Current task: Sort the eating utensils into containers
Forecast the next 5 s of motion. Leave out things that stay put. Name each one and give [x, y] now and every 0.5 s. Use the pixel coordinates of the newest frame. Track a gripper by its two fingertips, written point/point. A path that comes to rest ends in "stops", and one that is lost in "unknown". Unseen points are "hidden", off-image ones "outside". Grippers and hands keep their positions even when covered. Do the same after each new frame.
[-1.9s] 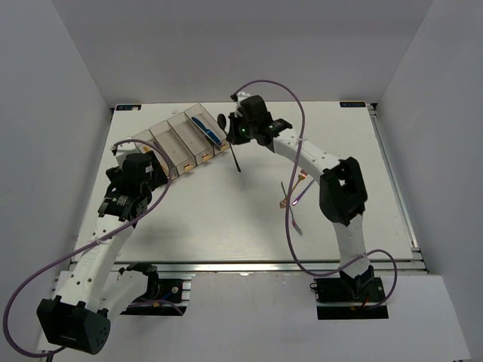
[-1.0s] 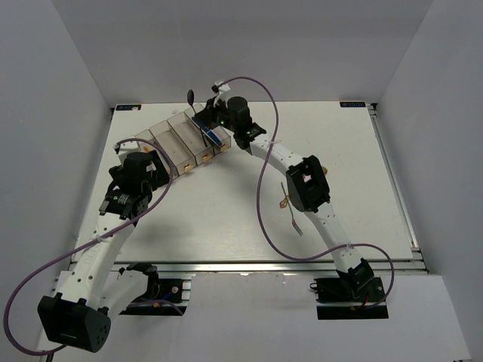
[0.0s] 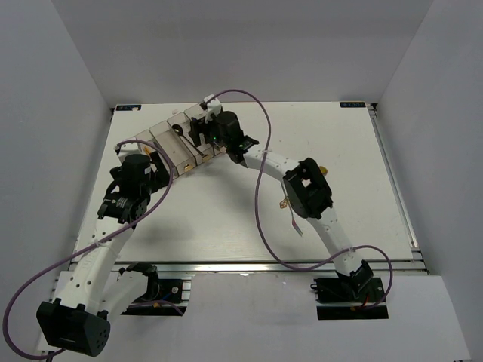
iridescent purple spoon: [309, 186] [309, 186] [309, 186] [309, 186] [309, 183] [282, 174] [246, 185] [239, 189] [227, 175] [199, 143] [187, 130]
robot's left gripper: [137, 182]/[162, 172] [134, 183]/[160, 172] [138, 184]/[163, 174] [140, 184]/[165, 174] [141, 184]/[165, 175] [183, 172]/[201, 165] [222, 162]/[229, 156] [228, 163]/[231, 159] [230, 161]/[230, 160] [191, 126]/[191, 126] [171, 103]/[171, 103]
robot's right gripper: [190, 131]/[207, 121] [261, 133]/[285, 135] [306, 174]/[320, 179] [313, 182]/[322, 187] [319, 183]/[319, 183] [280, 167]/[280, 167] [241, 178]/[241, 178] [233, 181]/[233, 181] [232, 177]/[233, 176] [246, 168]/[268, 159] [255, 177]/[277, 168]

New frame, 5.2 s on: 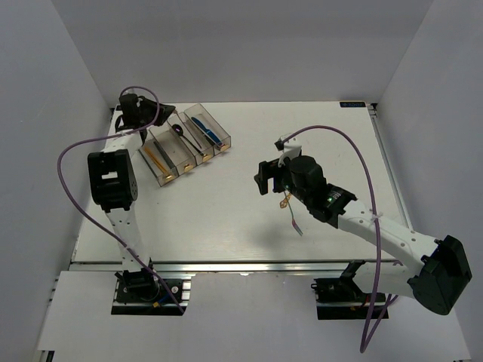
iridescent purple spoon: [186, 129] [193, 137] [193, 137] [193, 137] [193, 137] [193, 137] [193, 137] hidden hidden [193, 137] [193, 137]
iridescent fork with green handle: [291, 210] [291, 210] [291, 210] [291, 210] [291, 209] [282, 197] [252, 187] [241, 176] [222, 161] [171, 134] [169, 140]
robot's left gripper: [174, 108]/[174, 107] [178, 119]/[183, 106] [144, 107]/[161, 90] [142, 181]/[163, 169] [142, 184]/[164, 172] [194, 172]/[208, 165] [230, 168]/[238, 170] [243, 172]/[244, 172] [221, 135]/[221, 135] [165, 123]/[165, 123] [160, 128]/[160, 128]
robot's right gripper: [255, 176]/[277, 167] [256, 177]/[278, 169] [272, 190]/[290, 185] [289, 203]/[295, 202] [290, 211]/[290, 211] [279, 198]/[279, 198] [251, 190]/[251, 190] [242, 198]/[242, 198] [258, 179]/[271, 176] [271, 181]/[288, 177] [272, 185]/[289, 182]

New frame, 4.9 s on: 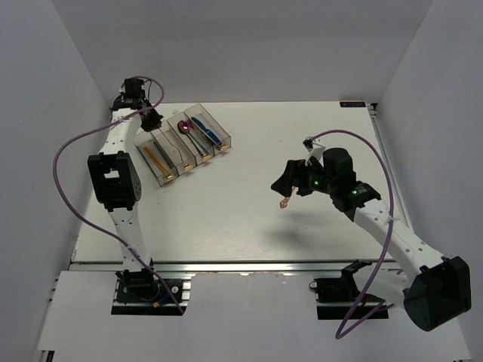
iridescent fork with green handle: [168, 139] [174, 151] stops
ornate gold fork: [295, 186] [295, 186] [295, 186] [295, 186] [292, 189] [282, 196] [256, 190] [246, 192] [239, 186] [209, 147] [181, 135]
robot's left gripper: [160, 126]/[160, 126] [153, 134]/[168, 122] [125, 131]/[147, 116] [134, 181]/[157, 169] [135, 177]/[158, 165] [178, 182]/[195, 172] [219, 176]/[233, 170] [230, 177]/[241, 174] [235, 169]/[235, 169] [190, 115]/[190, 115] [160, 109]/[160, 109]
robot's right gripper: [272, 185]/[289, 182] [277, 183]/[297, 182] [293, 181]/[313, 187] [292, 179]/[301, 182] [294, 181]/[295, 182] [282, 191]/[282, 191] [252, 186]/[252, 186] [242, 188]/[242, 188] [230, 193]/[250, 185] [268, 180]/[291, 175] [271, 189]/[293, 182]

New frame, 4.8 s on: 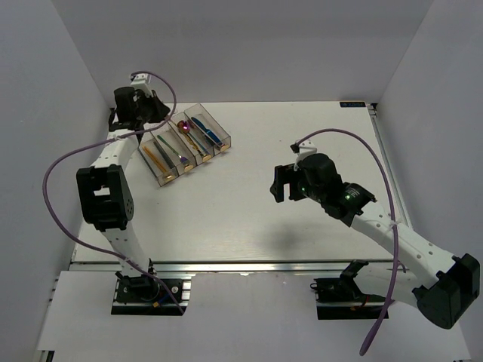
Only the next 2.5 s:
ornate gold fork: [185, 136] [172, 134] [175, 144] [177, 149] stops
robot's left gripper: [168, 109]/[168, 109] [161, 116]/[161, 116] [156, 119]/[167, 117] [122, 99]/[143, 89] [104, 164]/[128, 148] [116, 188]/[140, 174]
robot's right gripper: [271, 188]/[293, 182] [270, 190]/[292, 183] [269, 191]/[291, 184] [275, 186]/[298, 180] [311, 169]/[339, 170] [310, 178]/[338, 177]

